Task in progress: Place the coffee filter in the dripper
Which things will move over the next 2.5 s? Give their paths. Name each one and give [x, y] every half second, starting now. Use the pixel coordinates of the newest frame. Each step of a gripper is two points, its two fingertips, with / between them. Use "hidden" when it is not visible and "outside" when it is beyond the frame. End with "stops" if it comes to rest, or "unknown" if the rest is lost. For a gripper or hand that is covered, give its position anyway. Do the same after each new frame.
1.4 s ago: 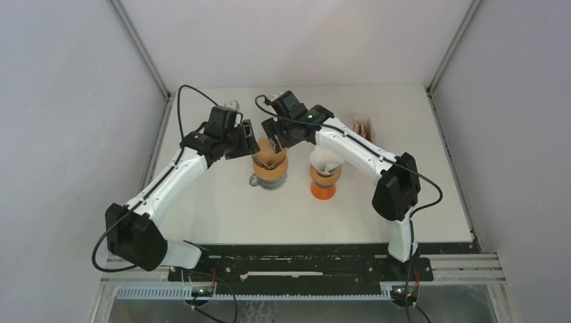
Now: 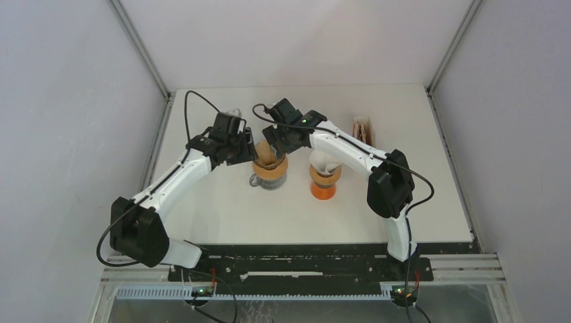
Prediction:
robot's left gripper: [243, 159]/[257, 156] [243, 158]/[257, 155] [239, 153]/[255, 149] [201, 141]/[225, 134] [155, 173]/[181, 161] [157, 193]/[181, 181]
robot's right gripper: [277, 154]/[293, 145] [276, 154]/[293, 145] [275, 147]/[292, 138] [295, 128]/[319, 117] [357, 139]/[389, 134] [384, 159]/[416, 158]

